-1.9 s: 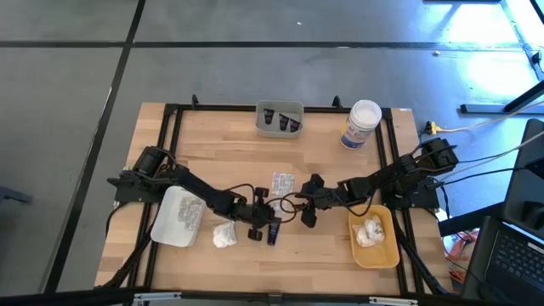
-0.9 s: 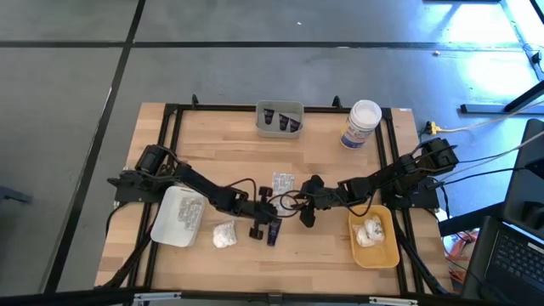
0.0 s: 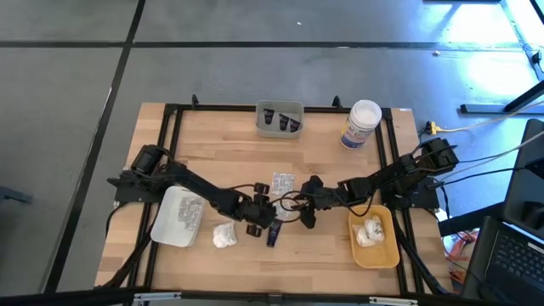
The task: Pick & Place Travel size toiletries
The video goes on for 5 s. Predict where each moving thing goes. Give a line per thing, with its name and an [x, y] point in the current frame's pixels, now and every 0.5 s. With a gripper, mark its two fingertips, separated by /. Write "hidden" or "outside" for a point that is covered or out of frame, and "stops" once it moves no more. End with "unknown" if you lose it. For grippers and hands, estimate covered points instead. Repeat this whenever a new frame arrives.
robot's right gripper: [291, 207]/[294, 198] [291, 207]/[294, 199] [298, 222]/[299, 213] [298, 215]/[298, 205] [294, 214]/[294, 204] [296, 212]/[296, 204] [297, 213]/[296, 206] [297, 209]/[296, 204] [296, 208]/[296, 208] [296, 208]/[296, 208] [300, 213]/[299, 210]

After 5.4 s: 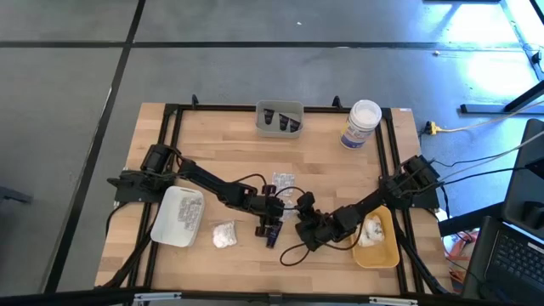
silver blister pack: [285, 207] [285, 208] [285, 209] [287, 213] [289, 218] [290, 218] [290, 216] [289, 216] [289, 216] [288, 217] [277, 216]
robot's right gripper: [298, 212]/[295, 204] [296, 213]/[294, 207] [294, 214]/[294, 212] [296, 214]/[296, 214] [299, 218]/[299, 218] [299, 218]/[299, 218] [297, 218]/[297, 218] [297, 217]/[297, 217] [297, 217]/[297, 217] [297, 217]/[297, 217] [300, 219]/[299, 213]

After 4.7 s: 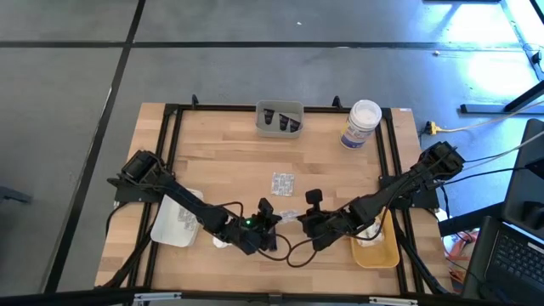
silver blister pack: [288, 217] [270, 216] [250, 215] [227, 214] [204, 213] [193, 211] stops
robot's left gripper: [282, 218]/[282, 218] [274, 212]/[274, 212] [239, 215]/[239, 215] [191, 212]/[191, 212] [179, 207]/[179, 207] [183, 204]/[183, 204] [186, 204]/[186, 204] [186, 206]/[186, 206] [182, 208]/[182, 208] [182, 210]/[182, 213] [181, 214]/[180, 224]
robot's right gripper: [297, 218]/[297, 217] [305, 218]/[305, 207] [312, 211]/[314, 197] [311, 205]/[314, 192] stops

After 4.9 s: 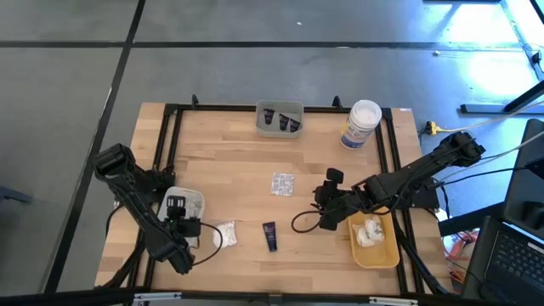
robot's left gripper: [180, 212]/[179, 220] [198, 218]/[198, 228] [215, 217]/[215, 226] [227, 223]/[226, 233] [220, 227]/[215, 243] [214, 221]/[208, 234] [213, 217]/[207, 230] [215, 220]/[210, 230] [215, 223]/[213, 229] [214, 227]/[213, 228] [226, 217]/[226, 217]

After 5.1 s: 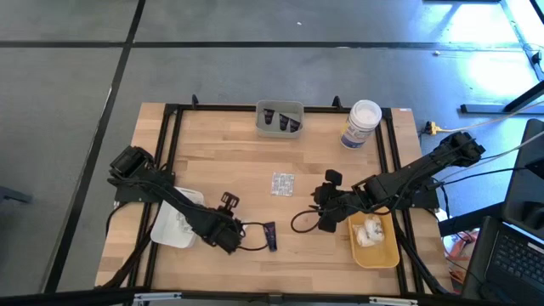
bag of white cotton: [232, 229] [250, 219] [261, 210] [268, 205] [269, 203] [270, 203] [270, 203] [271, 204] [275, 208] [293, 217] [321, 226]
robot's left gripper: [229, 215]/[229, 215] [244, 208]/[244, 208] [259, 194]/[259, 194] [266, 189]/[266, 189] [266, 189]/[266, 189] [266, 188]/[266, 188] [267, 189]/[267, 189] [267, 191]/[267, 191] [265, 191]/[263, 195] [249, 194]/[247, 201] [243, 192]/[242, 199]
robot's right gripper: [309, 206]/[311, 195] [304, 210]/[306, 199] [289, 214]/[291, 202] [285, 216]/[286, 205] [284, 210]/[285, 201] [284, 207]/[285, 203] [284, 206]/[284, 205] [284, 206]/[284, 205] [286, 211]/[286, 211] [300, 222]/[300, 222] [332, 228]/[332, 228]

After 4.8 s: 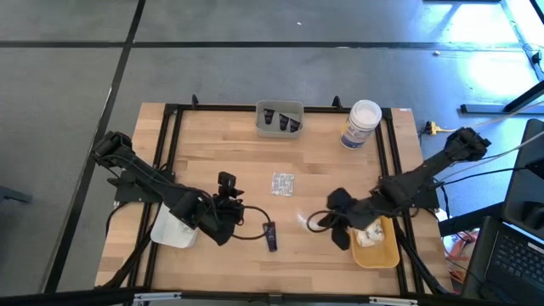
bag of white cotton: [309, 222] [341, 231] [354, 241] [367, 251] stops
robot's left gripper: [243, 192]/[242, 199] [243, 191]/[242, 198] [244, 192]/[243, 198] [246, 193]/[245, 199] [246, 193]/[245, 199] [246, 193]/[245, 199] [246, 193]/[245, 199] [246, 193]/[245, 199] [247, 194]/[246, 201] [245, 204]/[244, 211] [253, 215]/[249, 224]
robot's right gripper: [318, 225]/[318, 225] [351, 236]/[351, 235] [375, 248]/[375, 248] [381, 250]/[381, 250] [389, 250]/[389, 250] [390, 248]/[391, 248] [385, 252]/[386, 250] [372, 249]/[375, 241] [349, 234]/[355, 221] [326, 234]/[329, 219] [323, 230]/[325, 217]

